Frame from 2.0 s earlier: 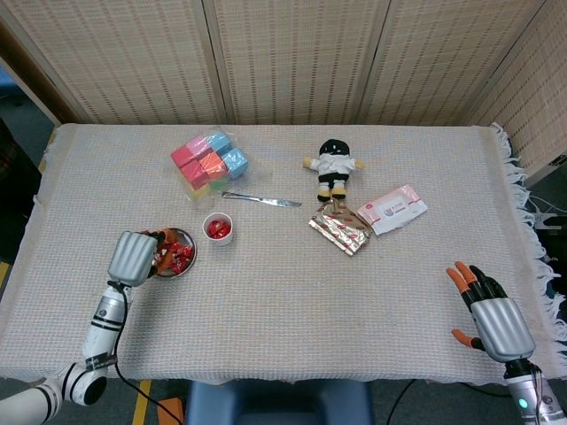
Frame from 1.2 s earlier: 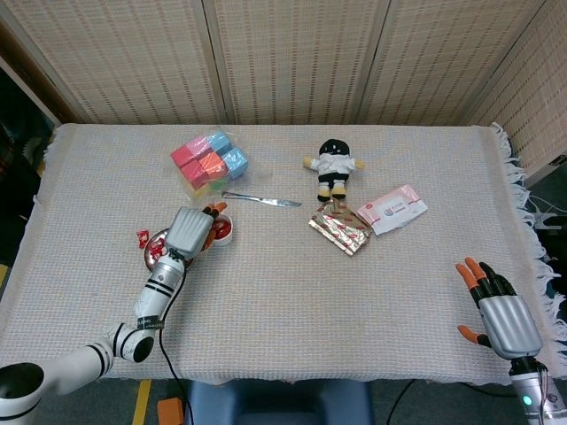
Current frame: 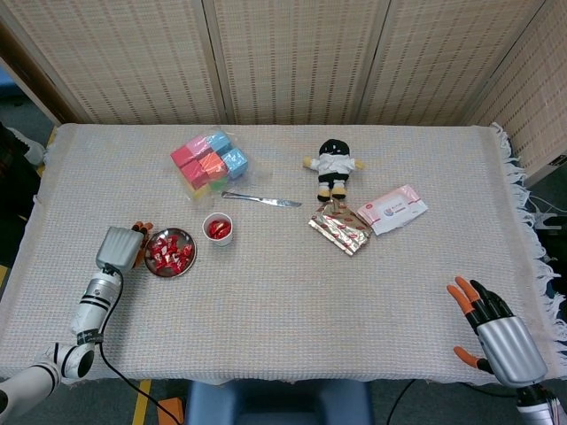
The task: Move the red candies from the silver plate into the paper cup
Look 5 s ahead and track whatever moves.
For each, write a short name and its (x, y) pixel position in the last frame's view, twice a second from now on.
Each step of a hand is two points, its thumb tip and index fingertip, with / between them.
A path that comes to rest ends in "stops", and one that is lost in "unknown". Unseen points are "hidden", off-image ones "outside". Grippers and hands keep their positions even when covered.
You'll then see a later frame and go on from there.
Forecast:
red wrapped candy: (143, 238) (143, 238) hidden hidden (136, 239) (182, 224) hidden (212, 229) stops
left robot hand: (145, 246)/(150, 225) (137, 244)/(142, 226) (143, 244)/(148, 231) (143, 243)/(146, 232) (138, 240)/(139, 230) (183, 226)/(185, 215) (211, 226)/(219, 206) (198, 245)/(208, 217) (177, 260)/(186, 232) (170, 264)/(176, 243) (172, 263)/(176, 247)

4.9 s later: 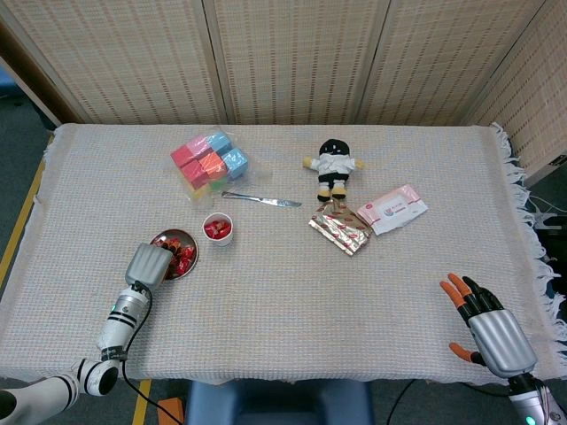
red wrapped candy: (173, 245) (170, 249) (169, 251) (168, 251) (171, 236) (218, 222) (219, 220) stops
left robot hand: (172, 263)/(177, 245) (171, 261)/(173, 251) (171, 259)/(172, 250) (169, 258)/(170, 249) (172, 243)/(175, 232) (217, 229)/(222, 220) (219, 232)/(230, 210) (209, 238)/(220, 214) (191, 264)/(201, 237) (183, 273)/(192, 246) (181, 268)/(190, 247)

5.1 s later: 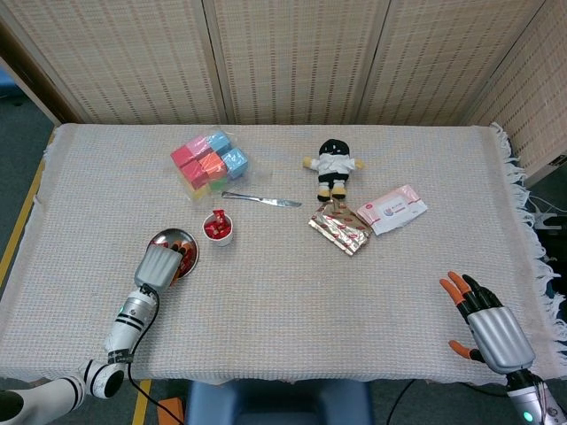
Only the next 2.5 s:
red wrapped candy: (160, 249) (164, 251) (170, 248) (188, 230) (214, 221) (221, 224)
left robot hand: (180, 267)/(189, 247) (180, 265)/(184, 253) (176, 255)/(178, 244) (191, 237)/(193, 226) (214, 227)/(219, 212) (218, 230)/(227, 210)

